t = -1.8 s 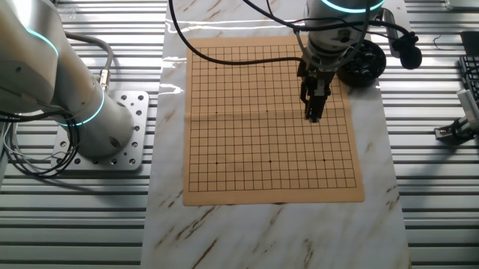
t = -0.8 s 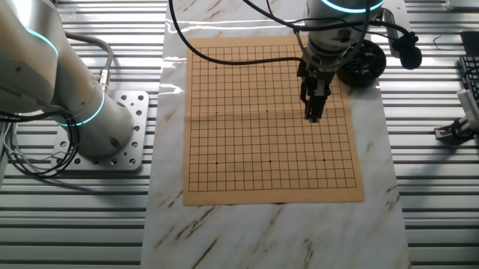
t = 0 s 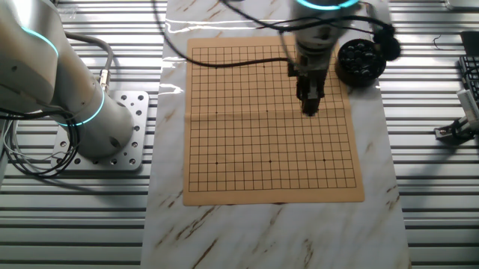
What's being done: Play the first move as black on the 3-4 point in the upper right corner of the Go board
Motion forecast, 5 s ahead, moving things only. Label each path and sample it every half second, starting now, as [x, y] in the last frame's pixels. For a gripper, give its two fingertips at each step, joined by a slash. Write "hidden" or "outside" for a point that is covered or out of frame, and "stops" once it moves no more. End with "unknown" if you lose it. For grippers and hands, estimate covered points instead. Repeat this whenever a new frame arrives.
gripper: [303, 87]/[306, 110] [306, 95]/[307, 104] [306, 99]/[306, 99] [306, 98]/[306, 98] [306, 98]/[306, 98] [305, 98]/[305, 98] [306, 98]/[306, 98] [326, 98]/[326, 98] [355, 81]/[355, 81] [360, 59]/[360, 59] [375, 44]/[375, 44]

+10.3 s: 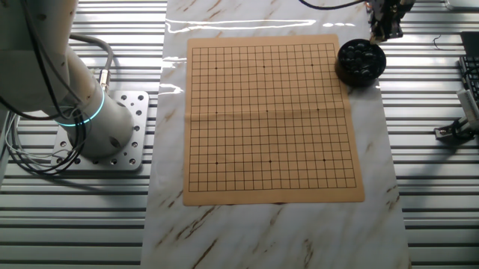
gripper: [373, 44]/[373, 44] [375, 44]/[375, 44] [375, 43]/[375, 43] [375, 43]/[375, 43] [373, 43]/[373, 43] [374, 44]/[374, 44] [373, 45]/[375, 50] [373, 46]/[375, 52] [373, 48]/[375, 53] [373, 51]/[375, 57] [371, 52]/[373, 58]

